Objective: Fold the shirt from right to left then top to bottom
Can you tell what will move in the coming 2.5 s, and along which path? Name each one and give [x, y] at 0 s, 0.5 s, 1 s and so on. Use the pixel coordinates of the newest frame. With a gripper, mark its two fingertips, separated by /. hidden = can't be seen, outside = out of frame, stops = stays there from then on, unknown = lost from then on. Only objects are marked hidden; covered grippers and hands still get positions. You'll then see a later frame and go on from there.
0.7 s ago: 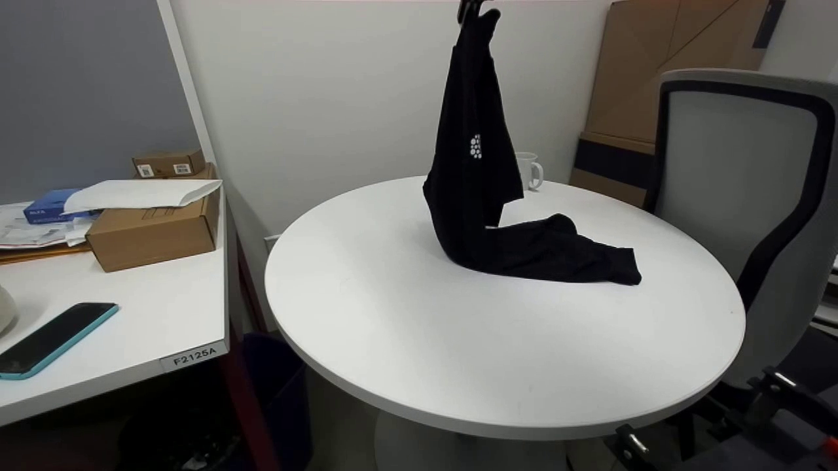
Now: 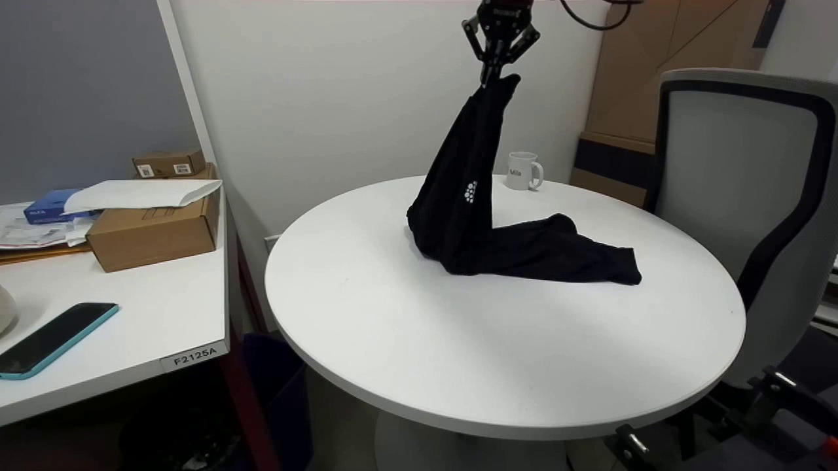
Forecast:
black shirt: [495, 212] [528, 223] [547, 238] stops
gripper: [488, 87]/[485, 87] [585, 122]/[583, 123] [645, 201]/[633, 202] [676, 217]/[639, 220] [684, 228]/[635, 231] [680, 230]/[630, 237]

